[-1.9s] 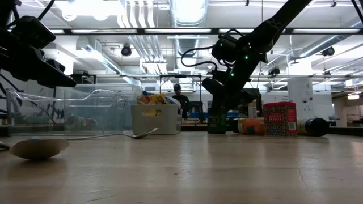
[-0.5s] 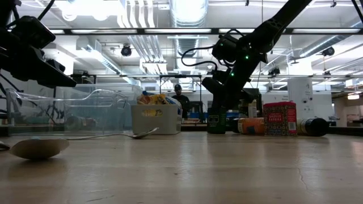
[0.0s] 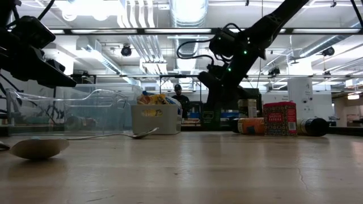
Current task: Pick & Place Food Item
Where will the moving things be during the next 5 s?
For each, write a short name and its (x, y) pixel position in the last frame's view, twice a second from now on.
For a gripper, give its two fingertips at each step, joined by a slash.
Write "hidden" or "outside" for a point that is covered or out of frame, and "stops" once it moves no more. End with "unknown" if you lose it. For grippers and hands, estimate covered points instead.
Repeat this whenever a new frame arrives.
green black pepper tin: (211, 116) (196, 104) (171, 86) (152, 97) (132, 107) (113, 118) (115, 117) (116, 116) stops
robot's right gripper: (207, 109)/(213, 111) (192, 95)/(198, 98) (169, 75)/(175, 79) (129, 85)/(137, 88) (106, 102)/(116, 103) (108, 103)/(118, 104) (113, 103)/(122, 103) (108, 101)/(123, 102) (94, 81)/(116, 85) (107, 33)/(125, 44) (178, 26)/(186, 39)

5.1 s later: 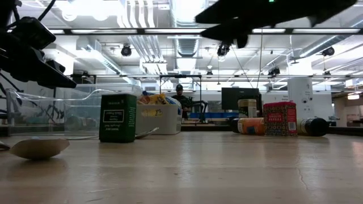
robot's left gripper: (76, 85)/(68, 82) (76, 85)/(68, 82) (76, 85)/(68, 82) (76, 85)/(68, 82) (82, 71)/(79, 60) (92, 57)/(91, 48) (116, 56)/(117, 52) (127, 67)/(120, 60) (128, 95)/(121, 91) (126, 106)/(119, 103) (123, 106)/(120, 105)
robot's right gripper: (193, 23)/(199, 36) (239, 10)/(242, 23) (251, 11)/(252, 25) (249, 15)/(250, 28) stops

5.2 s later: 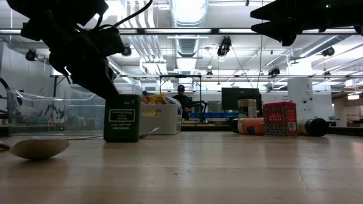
green black pepper tin: (122, 118) (122, 118) (122, 118) (129, 101) (129, 78) (121, 57) (111, 63) (109, 86) (110, 105) (111, 116) (111, 118)
robot's left gripper: (123, 106)/(120, 105) (123, 106)/(120, 105) (123, 106)/(120, 105) (132, 91)/(129, 88) (137, 49)/(139, 47) (121, 35)/(126, 34) (105, 56)/(112, 56) (104, 77)/(111, 78) (108, 99)/(115, 100) (109, 110)/(117, 111) (105, 112)/(116, 112)

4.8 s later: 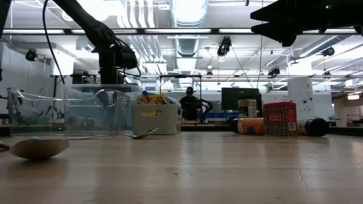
robot's left gripper: (107, 113)/(115, 114) (104, 109)/(120, 109) (105, 98)/(122, 96) (119, 74)/(132, 69) (135, 46)/(139, 34) (133, 51)/(134, 39) (132, 56)/(133, 44) (132, 57)/(133, 46) (131, 61)/(132, 49) stops
robot's right gripper: (249, 18)/(250, 31) (249, 19)/(250, 31) (249, 19)/(250, 31) (249, 19)/(250, 31) (249, 19)/(250, 31) (249, 19)/(250, 31) (249, 30)/(250, 36) (250, 37)/(250, 39) (248, 13)/(249, 25) (243, 23)/(250, 32) (242, 46)/(252, 52)

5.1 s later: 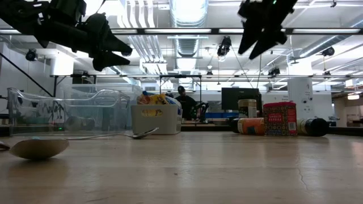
orange spice bottle with black cap: (250, 126) (250, 126) (250, 126) (250, 126) (249, 126) (248, 125) (246, 123) (244, 122) (217, 96) (191, 70) (164, 44)
robot's left gripper: (130, 62)/(132, 51) (130, 62)/(132, 51) (130, 62)/(132, 51) (130, 62)/(132, 51) (130, 63)/(131, 51) (130, 63)/(131, 51) (130, 63)/(131, 51) (130, 63)/(131, 51) (130, 63)/(131, 51) (130, 62)/(131, 51) (133, 43)/(122, 36)
robot's right gripper: (239, 55)/(250, 59) (240, 93)/(252, 93) (244, 111)/(256, 110) (242, 122)/(254, 119) (243, 134)/(255, 131) (244, 135)/(254, 132) (244, 134)/(251, 133) (239, 130)/(246, 129) (214, 107)/(220, 108) (174, 62)/(176, 66) (157, 49)/(160, 51)

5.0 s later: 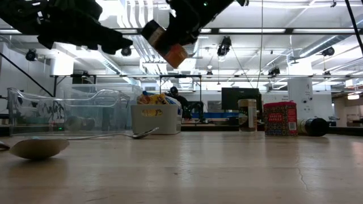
orange spice bottle with black cap: (164, 44) (159, 40) (154, 35) (154, 37) (158, 44) (156, 44) (154, 42) (152, 39) stops
robot's left gripper: (133, 43)/(122, 36) (134, 40)/(125, 34) (141, 38)/(134, 32) (147, 37)/(140, 30) (146, 43)/(138, 37) (147, 33)/(139, 26) (148, 27)/(139, 19) (148, 25)/(140, 18) (148, 25)/(141, 19) (147, 25)/(142, 21) (147, 25)/(142, 21)
robot's right gripper: (157, 49)/(160, 51) (145, 38)/(149, 41) (144, 38)/(149, 40) (145, 40)/(150, 42) (150, 49)/(155, 50) (145, 42)/(150, 44) (142, 43)/(147, 45) (140, 39)/(145, 42) stops

